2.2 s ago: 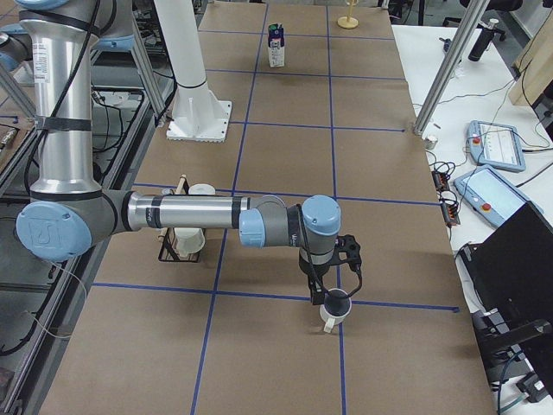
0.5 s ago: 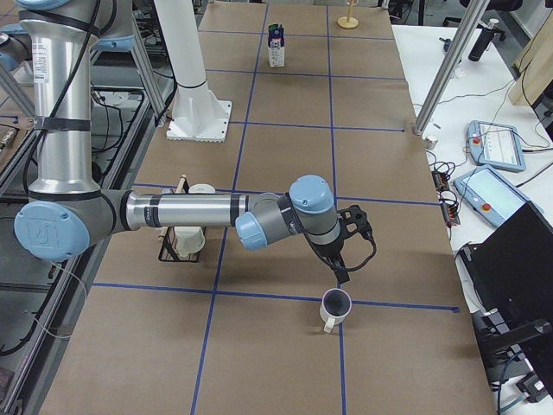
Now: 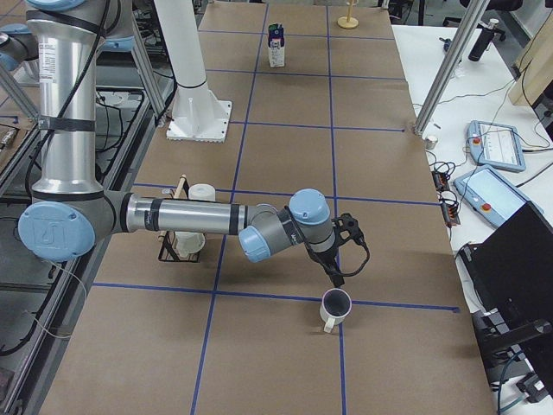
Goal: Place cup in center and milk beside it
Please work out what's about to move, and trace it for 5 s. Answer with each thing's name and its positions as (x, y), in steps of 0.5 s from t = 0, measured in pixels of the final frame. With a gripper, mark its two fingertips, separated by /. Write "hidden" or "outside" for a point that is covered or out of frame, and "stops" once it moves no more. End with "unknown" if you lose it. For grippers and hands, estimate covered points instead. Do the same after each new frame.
white mug with dark interior: (335, 309) (335, 309) (336, 310) (337, 312) (341, 273) (344, 234) (320, 202) (295, 171) (276, 152) (263, 144) (258, 141)
robot's right gripper: (323, 258)/(337, 284) (325, 272)/(341, 294) (325, 285)/(338, 302) (330, 296)/(331, 297) (337, 271)/(338, 272) (338, 214)/(339, 215) (320, 180)/(321, 181) (297, 154)/(298, 155) (271, 137)/(271, 138) (260, 129)/(260, 130) (265, 120)/(265, 129)

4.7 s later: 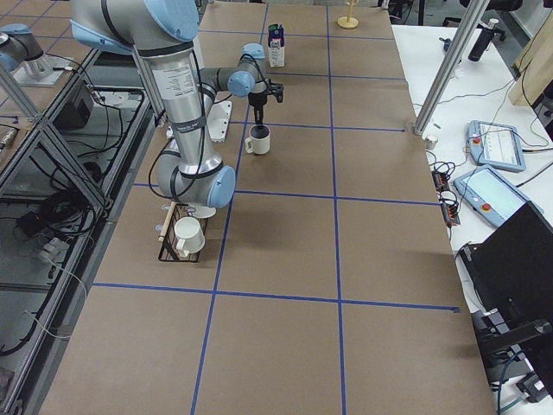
blue and white milk carton: (276, 46) (276, 46) (276, 46) (276, 46) (276, 46) (276, 46) (276, 46) (276, 46) (279, 48) (281, 52) (281, 62)
robot's left gripper: outside outside outside outside/(315, 2) (301, 6)/(299, 11) (284, 23)/(283, 29) (278, 33)/(277, 41) (277, 37)/(277, 43) (278, 38)/(278, 42) (282, 40)/(282, 44) (283, 48)/(283, 53)
robot's right gripper: (261, 127)/(261, 130) (272, 113)/(272, 126) (310, 114)/(313, 130) (342, 155)/(351, 174) (333, 220)/(346, 244) (304, 264)/(314, 293) (301, 269)/(310, 299) stops

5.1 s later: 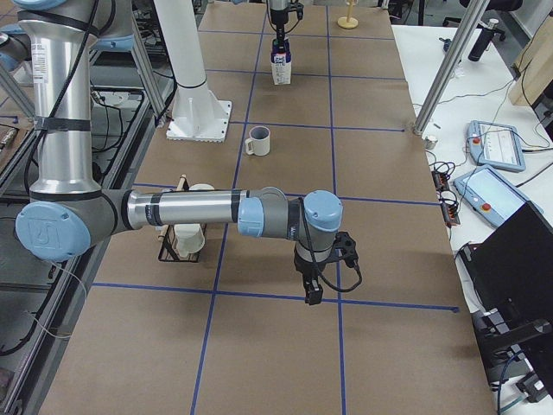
blue and white milk carton: (281, 64) (275, 82) (270, 100) (267, 110) stops
robot's left gripper: (282, 51)/(282, 55) (272, 71)/(272, 77) (267, 89)/(267, 94) (267, 98)/(266, 103) (266, 94)/(265, 102) (283, 73)/(282, 82) (321, 38)/(316, 48) (326, 4)/(321, 13) outside/(311, 1) outside outside

